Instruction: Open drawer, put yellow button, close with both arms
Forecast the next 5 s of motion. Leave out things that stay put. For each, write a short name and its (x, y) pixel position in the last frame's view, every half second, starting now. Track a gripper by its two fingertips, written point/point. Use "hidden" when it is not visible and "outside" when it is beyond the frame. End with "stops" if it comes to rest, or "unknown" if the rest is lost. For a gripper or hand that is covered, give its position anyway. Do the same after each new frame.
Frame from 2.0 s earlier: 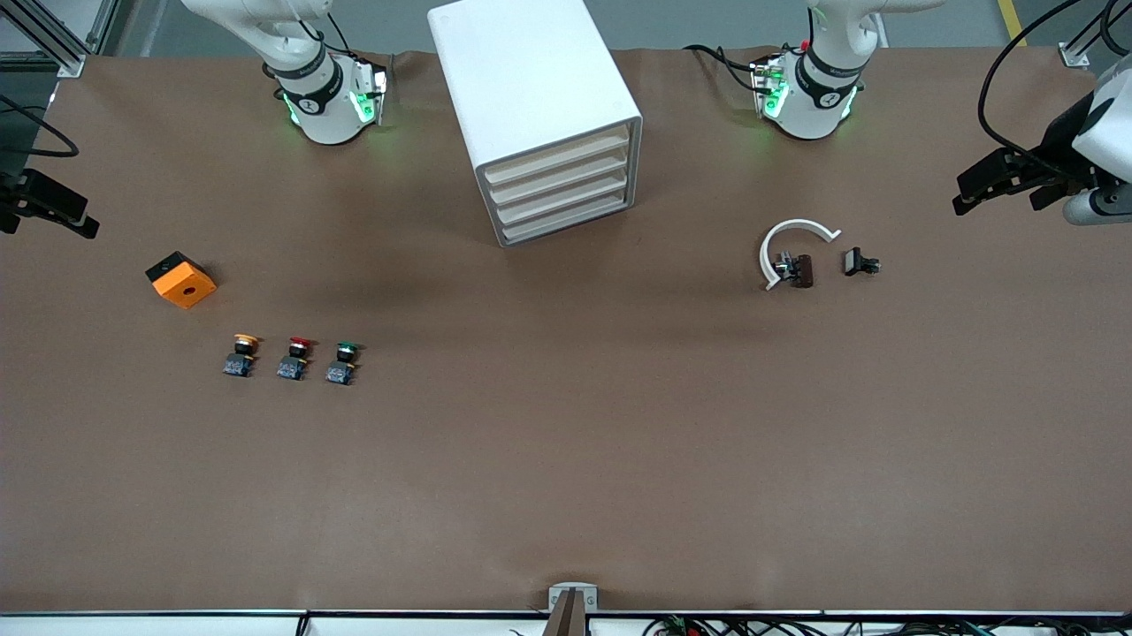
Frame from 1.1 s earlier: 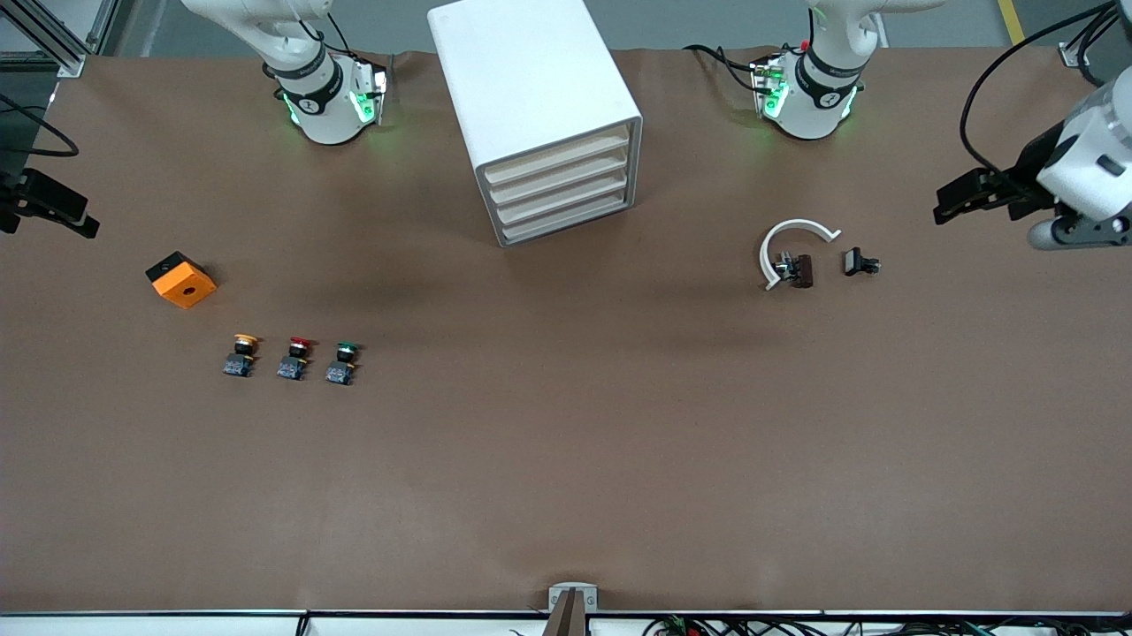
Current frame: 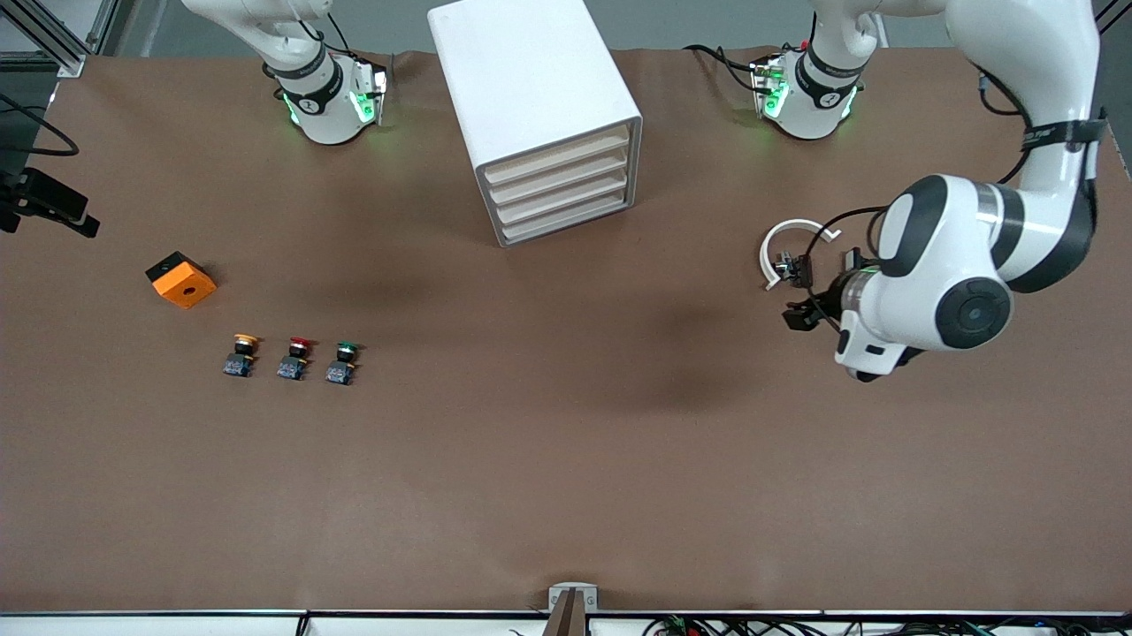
white drawer: (540, 92) (540, 92) (540, 92) (540, 92) (540, 92) (540, 92) (540, 92) (540, 92) (540, 92) (544, 105) (555, 135)
robot's left gripper: (791, 307)/(839, 279) (727, 283)/(760, 239) (689, 259)/(708, 213) (643, 239)/(654, 199) (609, 204)/(617, 176) (596, 186)/(602, 161) (595, 169)/(599, 145) (589, 146)/(590, 138) (588, 140)/(588, 136) (589, 144)/(589, 140) (608, 180)/(608, 176)

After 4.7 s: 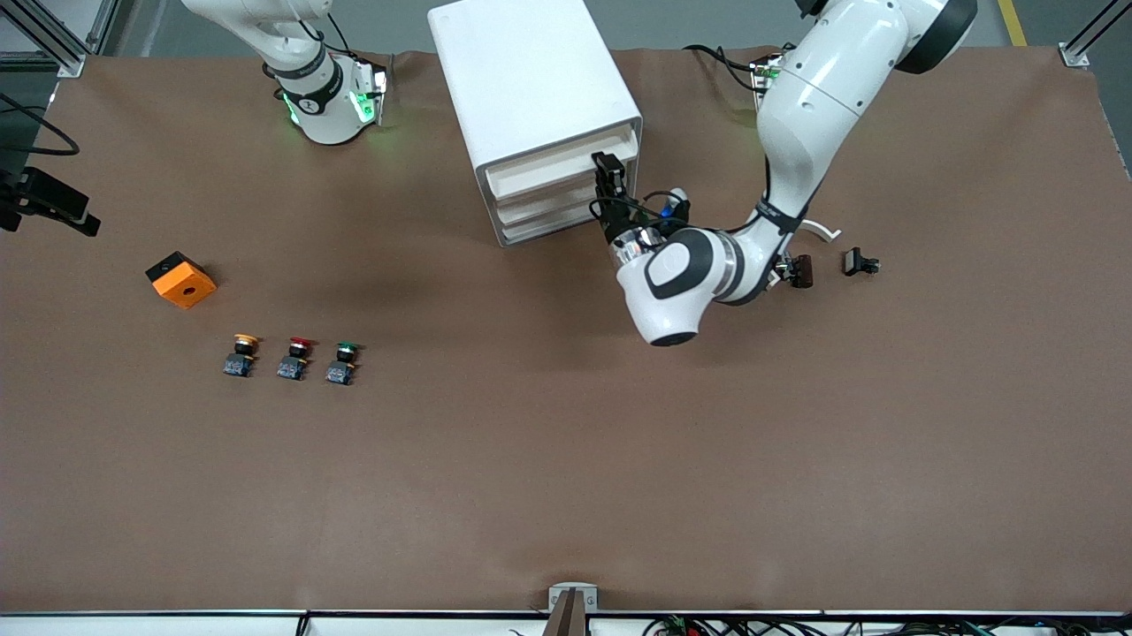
white drawer: (548, 117) (561, 150) (574, 184) (582, 203) stops
robot's left gripper: (594, 154)/(595, 151) (613, 195)/(614, 191) (627, 226)/(628, 220) (639, 248)/(639, 241) (640, 259)/(640, 237) (645, 278)/(647, 238) (647, 289)/(658, 244) (666, 303)/(689, 255) (704, 337)/(734, 292) (718, 362)/(754, 323) (714, 382)/(751, 345)
robot's right gripper: (20, 225)/(95, 229) (21, 224)/(95, 229) (22, 223)/(96, 227) (60, 238)/(128, 245) (99, 301)/(161, 308) (152, 347)/(205, 355) (183, 356)/(228, 367) (200, 362)/(244, 370) (211, 358)/(254, 366) (216, 358)/(256, 365) (227, 359)/(245, 361)

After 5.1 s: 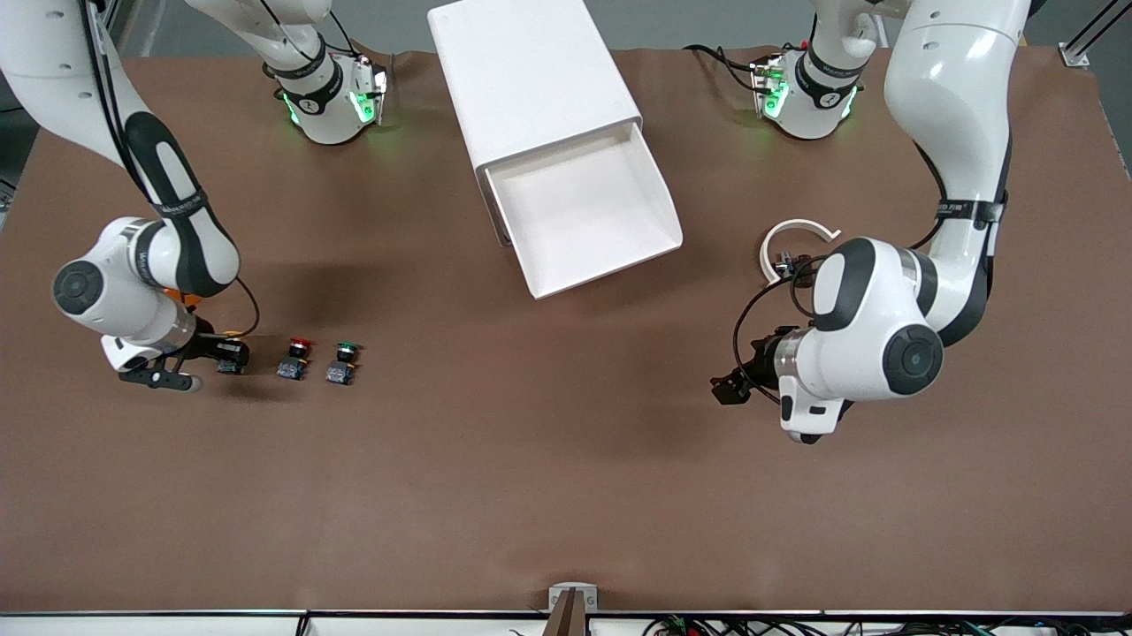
yellow push button: (232, 353) (259, 296) (399, 241) (544, 198) (558, 208) (571, 218) (584, 226) (584, 226) (582, 223) (579, 219) (577, 216)
robot's left gripper: (715, 383)/(752, 349) (707, 368)/(749, 341) (702, 365)/(748, 341) (710, 368)/(757, 345) (708, 366)/(755, 343) (708, 365)/(755, 342) (707, 364)/(754, 341) (704, 363)/(751, 341) (665, 344)/(713, 324) (615, 309)/(664, 292) (584, 274)/(633, 258)
robot's right gripper: (223, 357)/(242, 360) (243, 304)/(265, 313) (388, 243)/(408, 257) (538, 196)/(555, 213) (577, 204)/(592, 220) (578, 211)/(593, 229) (568, 209)/(602, 245) (503, 231)/(548, 267) (304, 290)/(365, 312) (87, 317)/(154, 317) (50, 301)/(120, 302)

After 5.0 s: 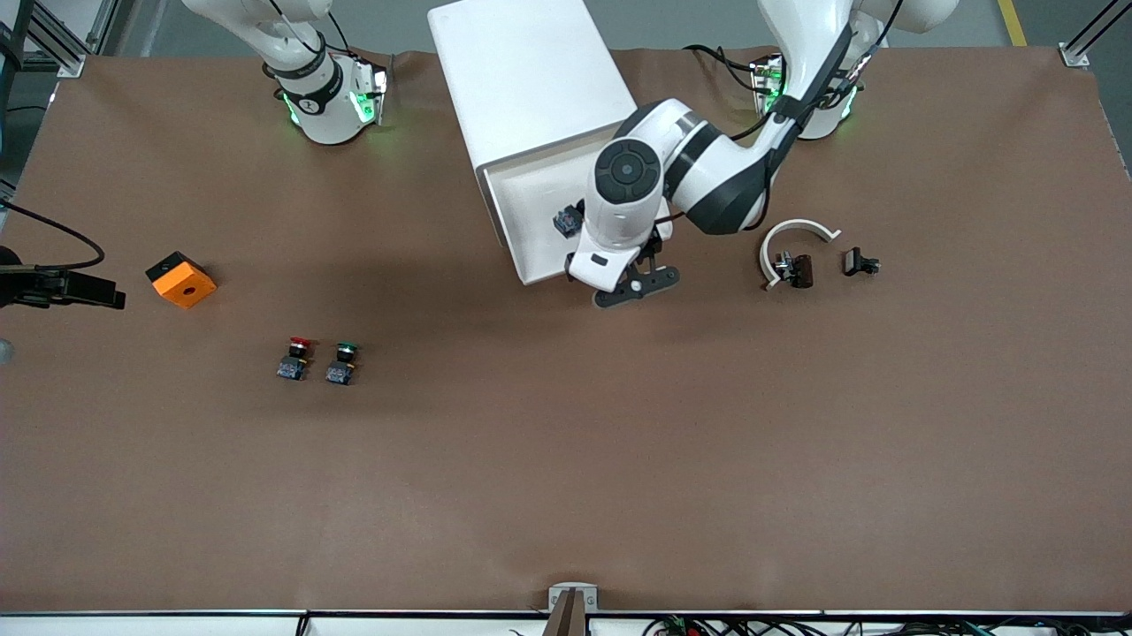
white drawer: (575, 194) (557, 142) (541, 96) stops
robot's left gripper: (586, 277)/(635, 261) (563, 244)/(609, 225) (538, 212)/(581, 190) (532, 195)/(573, 169) (530, 194)/(570, 168) (569, 253)/(609, 223) (665, 303)/(707, 268) (789, 278)/(845, 252) (938, 216)/(1001, 213) (953, 222)/(1019, 222) (963, 202)/(1033, 203)
robot's right gripper: (51, 301)/(121, 302) (28, 300)/(102, 300) (16, 247)/(92, 246) (34, 226)/(108, 226) (29, 228)/(103, 228) (14, 225)/(88, 227) (18, 217)/(92, 221) (19, 216)/(93, 220) (20, 211)/(93, 216) stops

